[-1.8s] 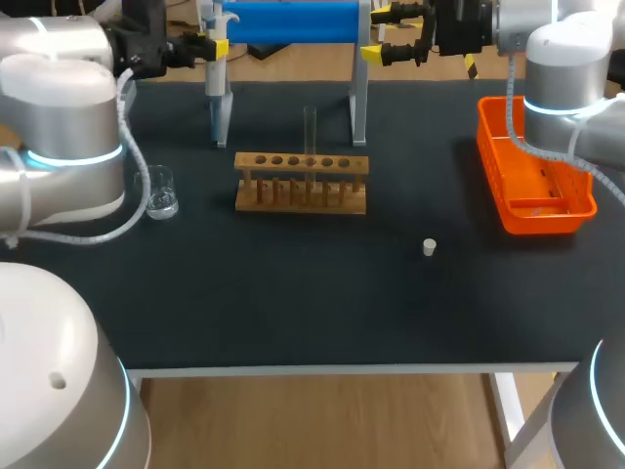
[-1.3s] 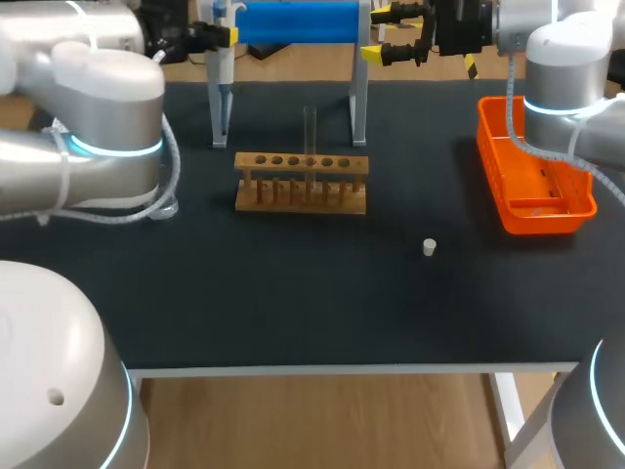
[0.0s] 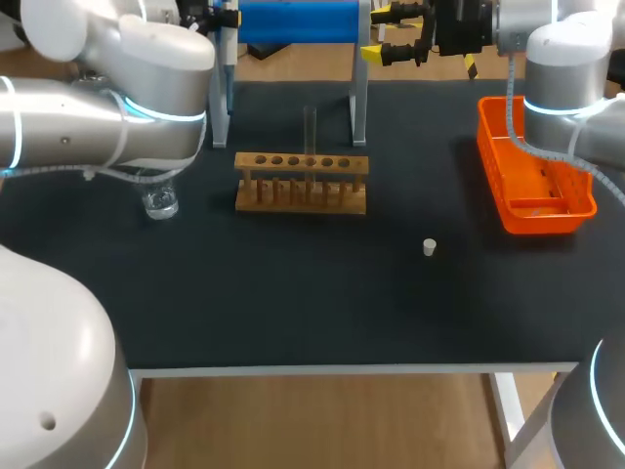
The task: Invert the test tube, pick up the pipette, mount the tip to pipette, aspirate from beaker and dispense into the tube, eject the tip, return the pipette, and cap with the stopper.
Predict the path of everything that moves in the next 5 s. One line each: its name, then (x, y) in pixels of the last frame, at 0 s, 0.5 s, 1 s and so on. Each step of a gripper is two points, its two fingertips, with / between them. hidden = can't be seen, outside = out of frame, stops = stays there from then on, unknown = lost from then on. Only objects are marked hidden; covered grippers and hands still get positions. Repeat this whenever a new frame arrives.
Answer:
white and blue pipette: (229, 37) (233, 37) (238, 41) (243, 41) stops
robot's left gripper: (227, 14)/(238, 15) (229, 14)/(240, 16) (234, 21)/(244, 22) (235, 23)/(245, 23) (229, 24)/(257, 25) (227, 17)/(265, 20) (227, 20)/(266, 23) (249, 28)/(284, 38) (265, 57)/(285, 83) (279, 75)/(287, 105) (294, 89)/(298, 119)

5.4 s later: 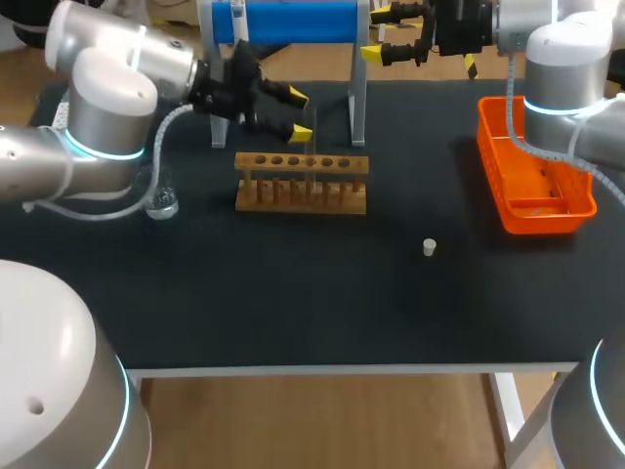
robot's left gripper: (308, 103)/(311, 132) (316, 116)/(325, 144) (322, 118)/(332, 151) stops
robot's right gripper: (358, 52)/(366, 21) (358, 52)/(366, 21) (358, 52)/(366, 21) (358, 52)/(366, 21) (358, 52)/(366, 21) (358, 52)/(366, 21) (358, 52)/(366, 21) (358, 52)/(366, 21) (376, 61)/(383, 30) (439, 111)/(446, 77) (478, 184)/(481, 144)

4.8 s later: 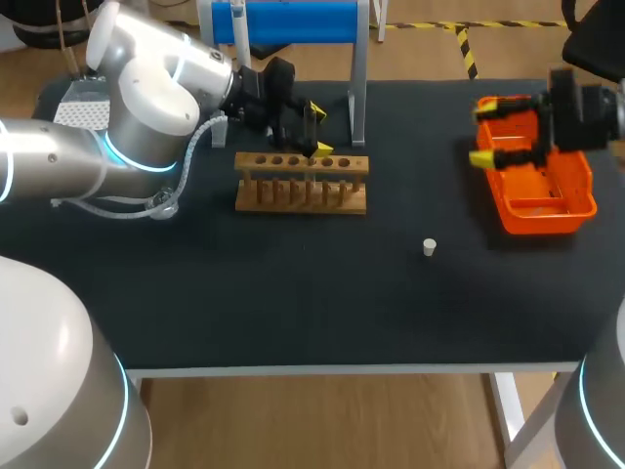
robot's right gripper: (467, 159)/(471, 121) (480, 192)/(484, 151) (481, 192)/(484, 151) (485, 204)/(489, 165) (484, 244)/(492, 205) (459, 258)/(470, 221) (445, 257)/(453, 233) (434, 263)/(446, 232) (426, 262)/(437, 235) (420, 256)/(430, 234) (420, 254)/(429, 237)

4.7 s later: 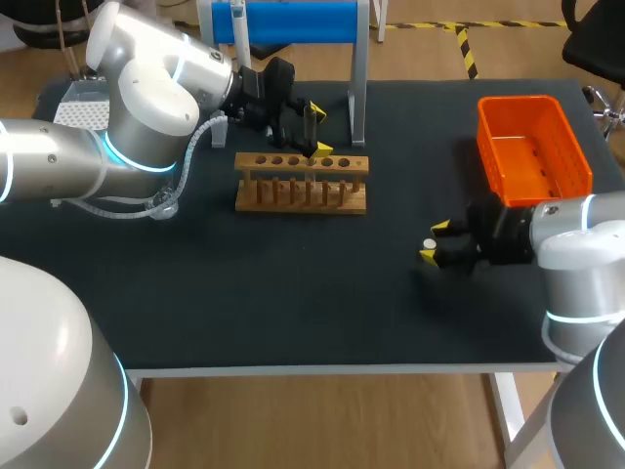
small white stopper: (429, 247) (429, 247) (428, 247) (427, 248) (423, 238) (427, 200) (449, 172) (461, 166) (434, 154) (378, 129) (342, 112)
robot's right gripper: (420, 255)/(429, 235) (420, 253)/(428, 237) (419, 253)/(427, 237) (420, 249)/(424, 243) (417, 245)/(420, 238) (420, 200)/(423, 193) (441, 167)/(443, 160) (457, 164)/(458, 157) (430, 155)/(431, 148) (370, 128)/(371, 122) (329, 110)/(330, 103)

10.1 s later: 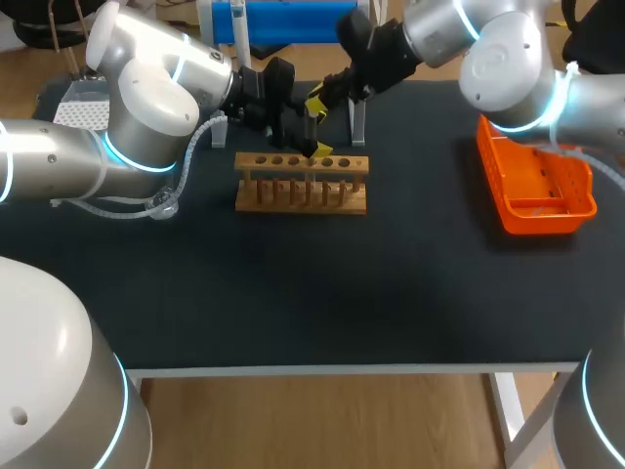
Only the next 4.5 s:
robot's right gripper: (306, 108)/(308, 103) (306, 109)/(308, 104) (306, 98)/(308, 93) (305, 96)/(306, 91) (306, 108)/(308, 102) (305, 118)/(307, 113) (305, 117)/(307, 112) (307, 102)/(309, 97) stops

